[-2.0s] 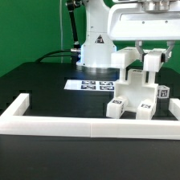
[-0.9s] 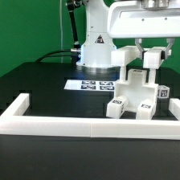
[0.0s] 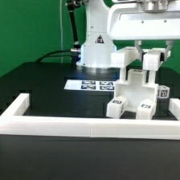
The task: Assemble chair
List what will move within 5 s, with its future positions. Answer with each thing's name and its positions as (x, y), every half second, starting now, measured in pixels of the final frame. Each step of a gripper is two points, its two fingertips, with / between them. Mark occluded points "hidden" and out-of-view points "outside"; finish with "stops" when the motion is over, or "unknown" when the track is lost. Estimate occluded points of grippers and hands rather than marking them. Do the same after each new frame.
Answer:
white chair backrest: (139, 57) (139, 57) (139, 57) (138, 58) (138, 58) (137, 61) (135, 66) (132, 72) (130, 75) stops
white chair seat with legs: (134, 95) (134, 95) (134, 95) (134, 95) (134, 95) (133, 95) (132, 95) (129, 95) (127, 95) stops
gripper: (147, 60)/(160, 60) (147, 61)/(161, 61) (147, 61)/(161, 61) (146, 61)/(159, 61) (145, 61)/(159, 61) (144, 64)/(158, 64) (142, 70)/(156, 71) (138, 77)/(151, 78) (137, 80)/(150, 81) (128, 80)/(157, 82) (127, 80)/(157, 82)

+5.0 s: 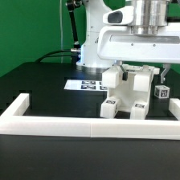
gripper: (127, 80)/(157, 82) (132, 63)/(162, 64) (140, 51)/(170, 51) (147, 50)/(176, 50) (155, 52)/outside (162, 56)/outside (164, 61)/outside (167, 64)/outside (166, 69)/outside (163, 71)/outside (158, 72)/outside

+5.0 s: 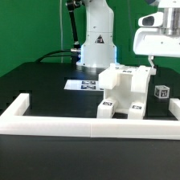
white chair backrest: (127, 76) (124, 77) (121, 78) (117, 79) stops
white chair seat with legs: (124, 96) (121, 97) (119, 98) (115, 99) stops
gripper: (158, 72)/outside (155, 72)/(178, 74) (151, 72)/(176, 75) (145, 73)/(171, 75) (145, 73)/(170, 75) (153, 72)/(178, 73) (156, 72)/outside (157, 75)/outside (154, 79)/(177, 79) (153, 88)/(176, 88) (153, 92)/(175, 93)

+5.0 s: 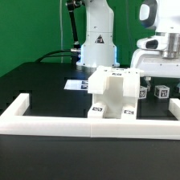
white tagged cube nut: (162, 92) (163, 92) (164, 92) (165, 81) (160, 70) (149, 63) (138, 56) (132, 53) (128, 51) (129, 53) (130, 56)
gripper: (153, 92)/(175, 93) (156, 92)/(174, 92) (160, 92)/(170, 92) (161, 81)/(171, 81) (154, 63)/(164, 63) (150, 59)/(161, 58) (132, 55)/(142, 55) (130, 52)/(141, 52) (122, 49)/(131, 50) (123, 51)/(132, 52) (125, 56)/(136, 56)

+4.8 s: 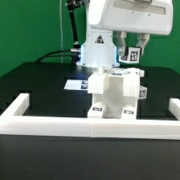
white chair seat with legs: (114, 100) (114, 100) (114, 100) (114, 100) (114, 100) (112, 100) (111, 100) stops
white tagged cube nut: (130, 55) (130, 57) (132, 58) (134, 61) (134, 62) (132, 64) (131, 65) stops
gripper: (125, 55)/(135, 55) (126, 57)/(136, 57) (128, 58)/(138, 58) (130, 61)/(140, 61) (129, 62)/(139, 62) (128, 64)/(138, 64) (127, 64)/(137, 65) (126, 64)/(137, 65) (126, 64)/(137, 65) (125, 64)/(137, 65) (124, 64)/(138, 65)

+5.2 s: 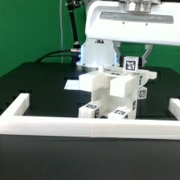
gripper: (124, 64)/(138, 65) (125, 64)/(137, 65) (127, 64)/(136, 65) (126, 64)/(138, 66) (122, 64)/(148, 66) (120, 63)/(151, 65) (118, 63)/(149, 64) (121, 63)/(144, 64) (126, 64)/(139, 64) stops

